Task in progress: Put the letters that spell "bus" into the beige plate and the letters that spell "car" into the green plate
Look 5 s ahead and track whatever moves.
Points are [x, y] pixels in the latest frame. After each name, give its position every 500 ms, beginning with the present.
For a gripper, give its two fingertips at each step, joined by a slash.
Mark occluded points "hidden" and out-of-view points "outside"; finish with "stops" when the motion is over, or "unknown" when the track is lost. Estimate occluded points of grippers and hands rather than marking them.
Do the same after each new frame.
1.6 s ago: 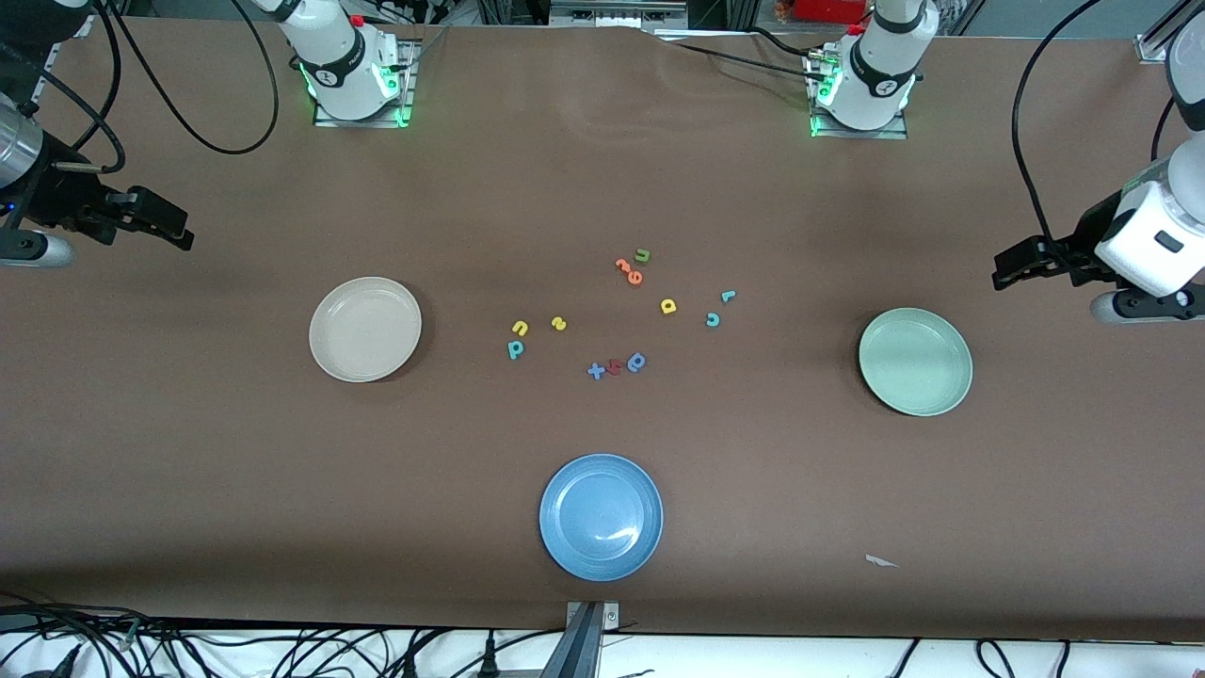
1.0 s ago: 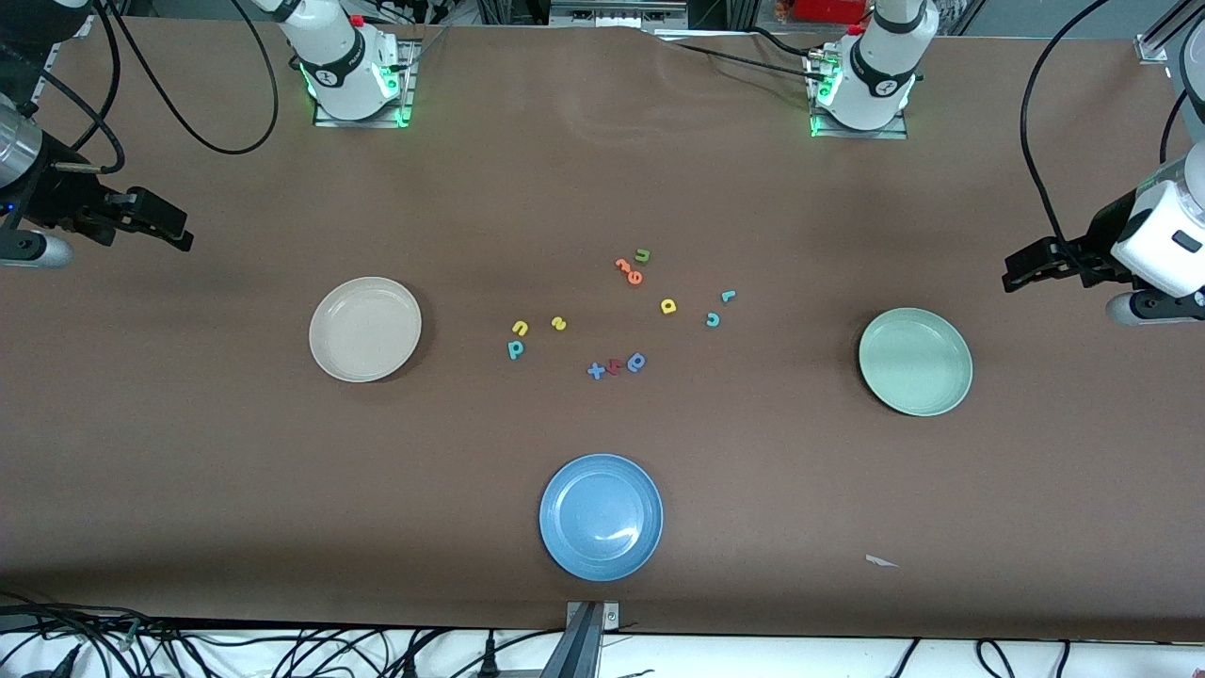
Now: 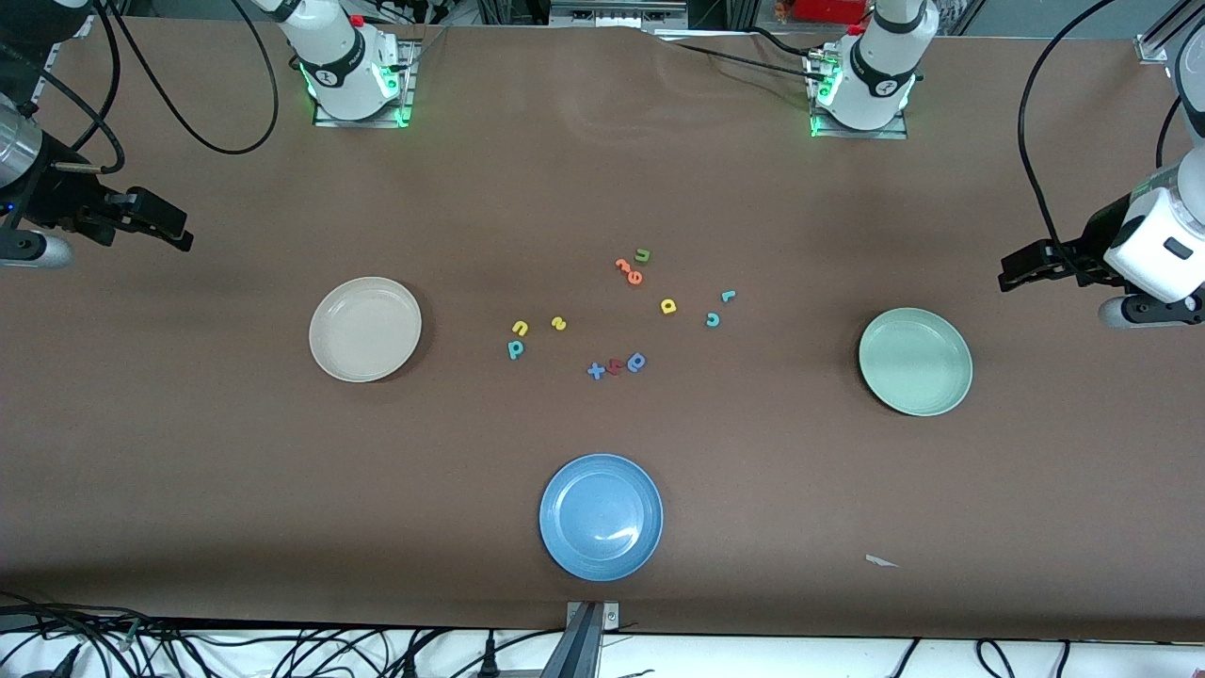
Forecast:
robot's left gripper: [1003, 283]/[1075, 279] [1001, 284]/[1072, 279] [999, 284]/[1070, 280] [997, 284]/[1068, 280] [995, 285]/[1065, 281] [994, 286]/[1064, 282] [993, 286]/[1064, 282] [991, 287]/[1061, 283] [989, 288]/[1059, 284] [981, 289]/[1050, 286] [935, 294]/[1003, 291]

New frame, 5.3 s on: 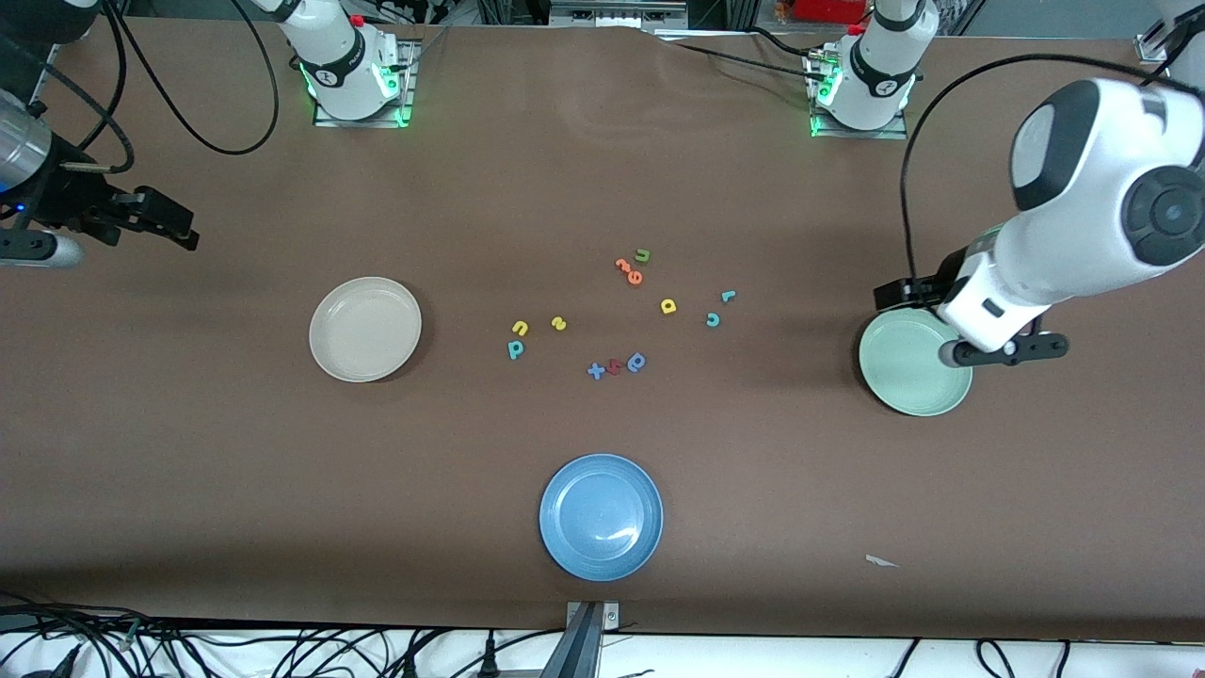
robot's left gripper: [878, 306]/[941, 300] [793, 329]/[848, 319] [735, 322]/[782, 311] [721, 313]/[762, 303] [720, 309]/[748, 301] [720, 308]/[744, 300] [717, 306]/[739, 298] [713, 302]/[731, 296] [715, 302]/[728, 297] [719, 318]/[732, 314] [830, 356]/[844, 350]
robot's right gripper: [122, 239]/[194, 243] [232, 256]/[299, 251] [363, 320]/[421, 310] [468, 364]/[502, 360] [495, 354]/[525, 351] [502, 355]/[526, 353] [507, 355]/[520, 354] [473, 361]/[487, 360] [380, 343]/[395, 341] [377, 322]/[393, 321] [363, 319]/[414, 319]

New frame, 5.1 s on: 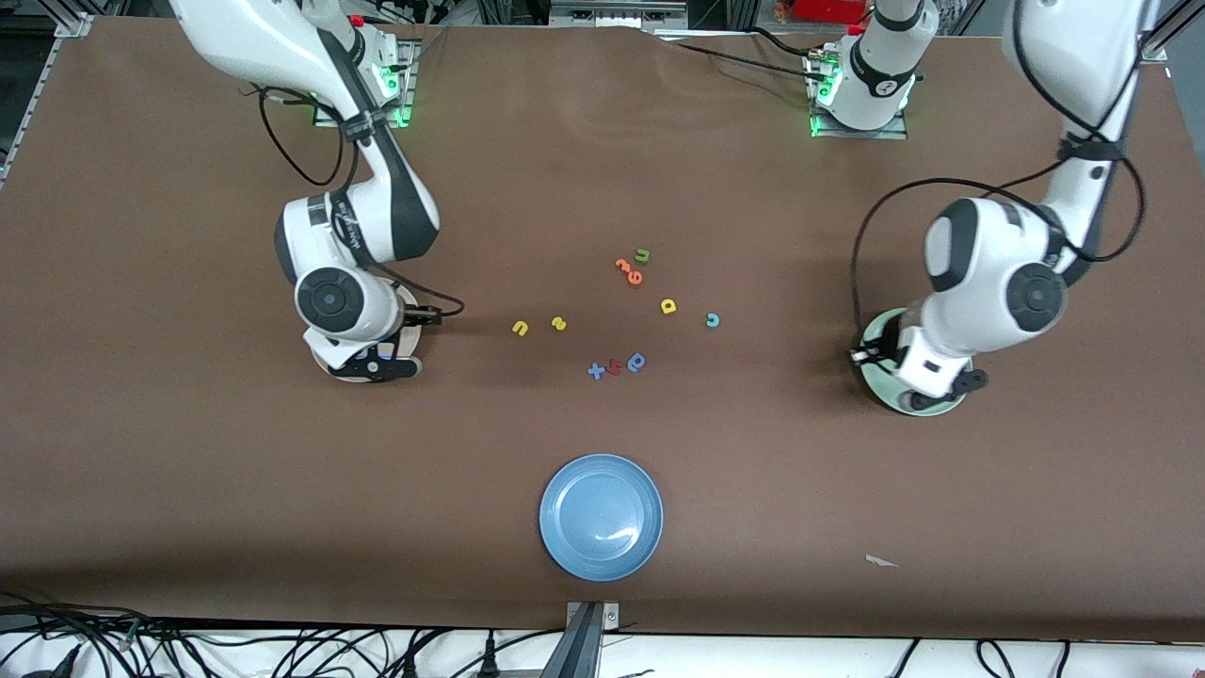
yellow letter u: [520, 328] hidden hidden hidden hidden hidden hidden hidden hidden [350, 331] [350, 331]
robot's left gripper: [851, 359]/[865, 354] [919, 374]/[935, 370] [905, 384]/[944, 375] [816, 388]/[861, 367] [733, 353]/[776, 332] [702, 333]/[743, 316] [696, 329]/[733, 314] [701, 325]/[727, 315] [703, 325]/[719, 319] [706, 326]/[718, 321] [752, 358]/[765, 351]
robot's right gripper: [372, 317]/[425, 319] [461, 312]/[506, 328] [496, 322]/[525, 338] [508, 321]/[531, 333] [514, 325]/[525, 331] [490, 330]/[502, 336] [375, 331]/[389, 335] [344, 326]/[359, 329] [349, 317]/[395, 326] [480, 308]/[514, 332] [533, 307]/[565, 327]

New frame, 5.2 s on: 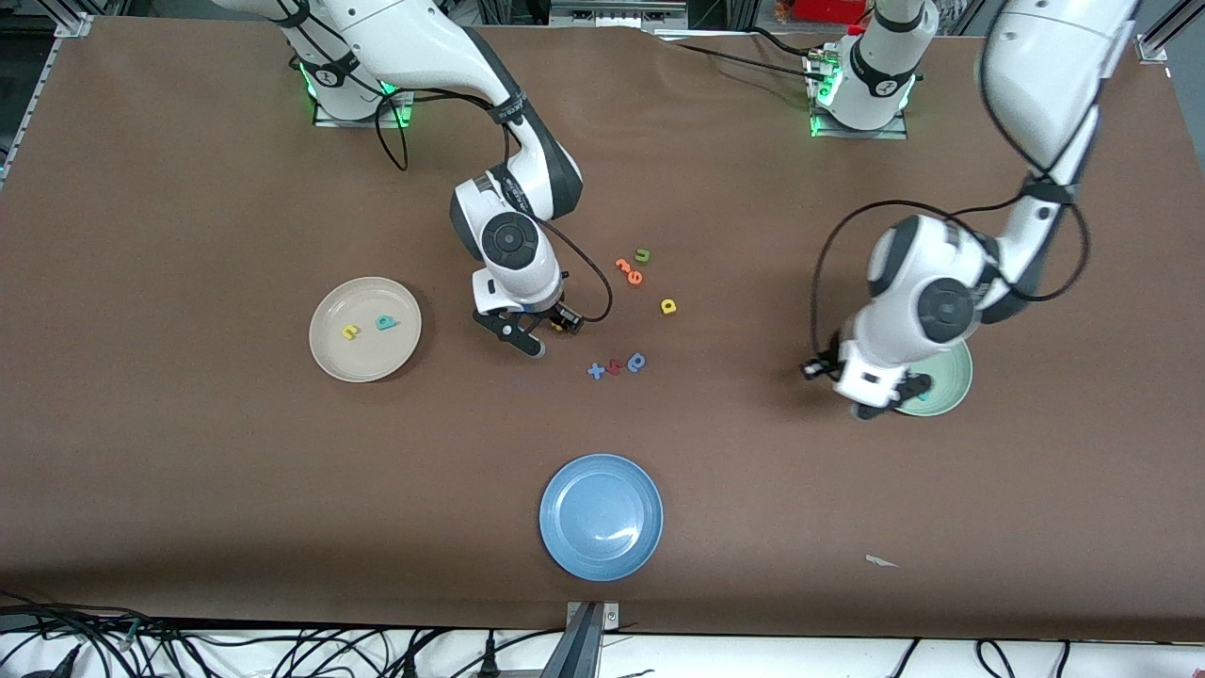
yellow letter s: [559, 324] hidden hidden hidden hidden hidden hidden [363, 358] stops
robot's left gripper: [811, 369]/[823, 363] [905, 375]/[919, 370] [894, 376]/[934, 365] [873, 379]/[922, 365] [792, 364]/[837, 342] [717, 338]/[757, 310] [667, 325]/[703, 297] [657, 317]/[689, 293] [655, 310]/[682, 291] [658, 310]/[671, 301] [660, 311]/[672, 303]
robot's right gripper: [536, 309]/[566, 327] [542, 318]/[566, 332] [549, 320]/[569, 332] [554, 323]/[566, 330] [527, 323]/[540, 329] [399, 341]/[415, 343] [357, 356]/[372, 357] [341, 352]/[385, 352] [304, 335]/[363, 335] [203, 303]/[265, 306] [92, 272]/[160, 277]

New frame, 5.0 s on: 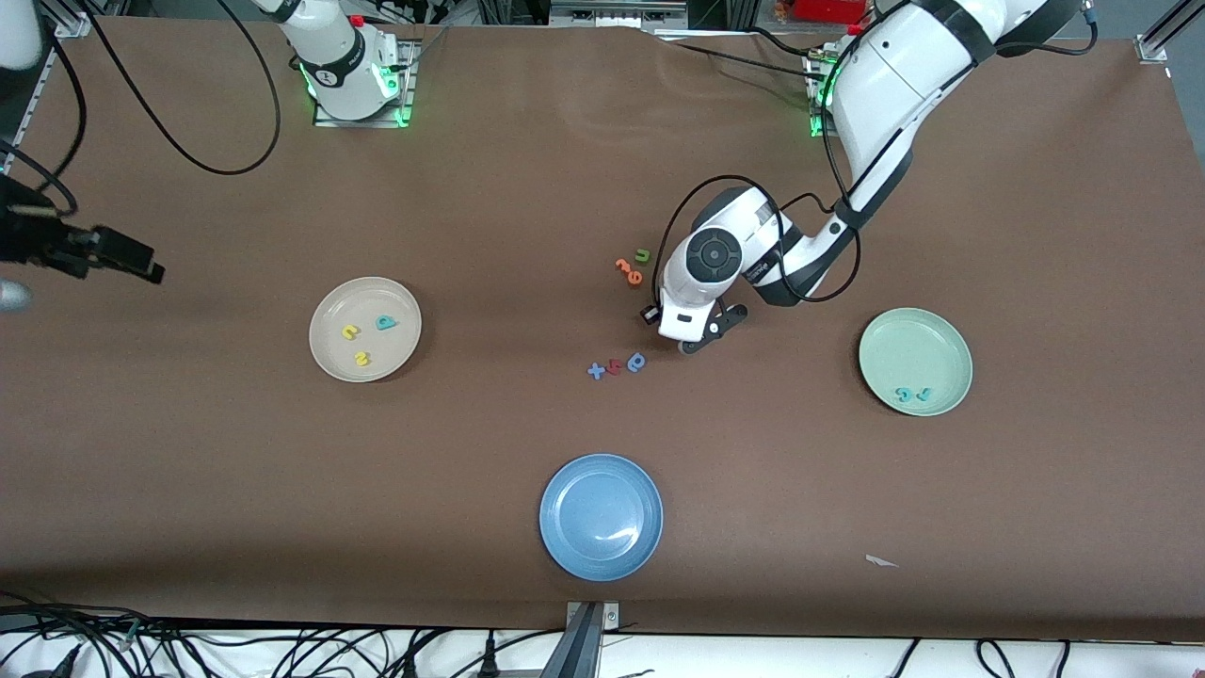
robot's left gripper: [660, 311]/[672, 303] [686, 332]/[697, 324] [813, 353]/[827, 345] [899, 359]/[914, 355] [907, 360]/[939, 353] [924, 377]/[976, 363] [1004, 361]/[1066, 341] [1032, 338]/[1104, 324] [1033, 335]/[1108, 330] [1039, 326]/[1112, 319] [1048, 335]/[1123, 326]
robot's right gripper: [93, 273]/[162, 278] [81, 223]/[152, 227] [89, 236]/[161, 239] [99, 248]/[172, 250] stops

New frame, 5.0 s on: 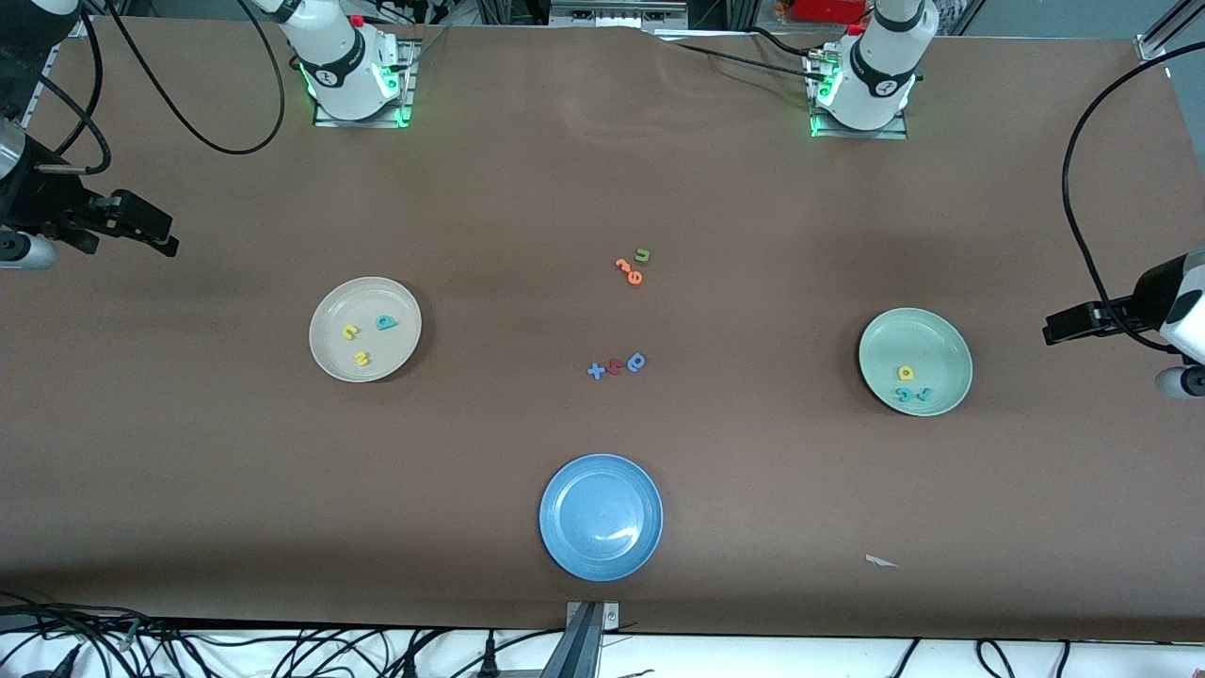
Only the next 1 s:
robot's left gripper: [1048, 335]/[1123, 326] [1075, 331]/[1150, 320] [1080, 328]/[1156, 316]

